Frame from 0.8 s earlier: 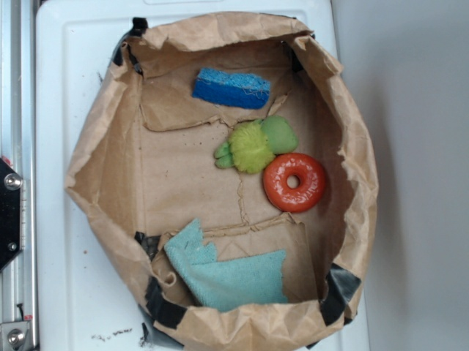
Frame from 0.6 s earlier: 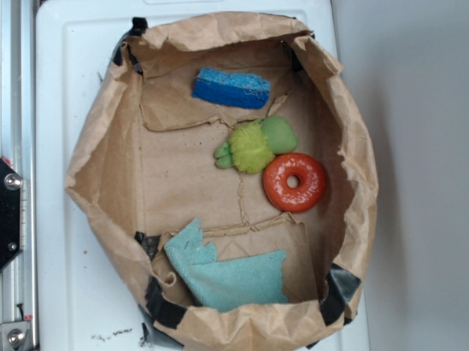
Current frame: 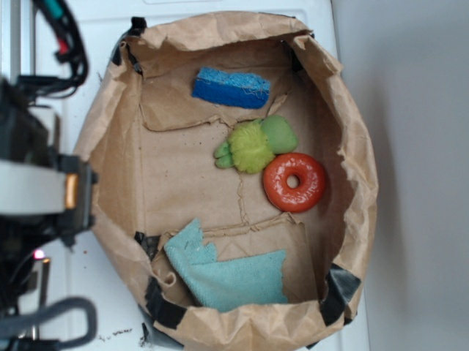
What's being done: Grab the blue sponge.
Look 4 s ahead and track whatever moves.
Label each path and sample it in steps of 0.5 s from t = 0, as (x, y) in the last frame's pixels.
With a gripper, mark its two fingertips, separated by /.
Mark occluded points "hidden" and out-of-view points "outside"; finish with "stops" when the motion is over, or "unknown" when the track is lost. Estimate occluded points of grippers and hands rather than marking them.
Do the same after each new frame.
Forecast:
blue sponge: (231, 88) (231, 88) (231, 88) (231, 88) (231, 88) (230, 88) (224, 86) (222, 86) (221, 90)
black robot gripper: (33, 157)/(29, 227) (131, 115)/(112, 178) (209, 84)/(187, 143) (222, 78)/(203, 132) (235, 71)/(218, 122) (245, 66)/(231, 113) (245, 67)/(231, 110) (242, 73)/(230, 105) (241, 78)/(228, 109)

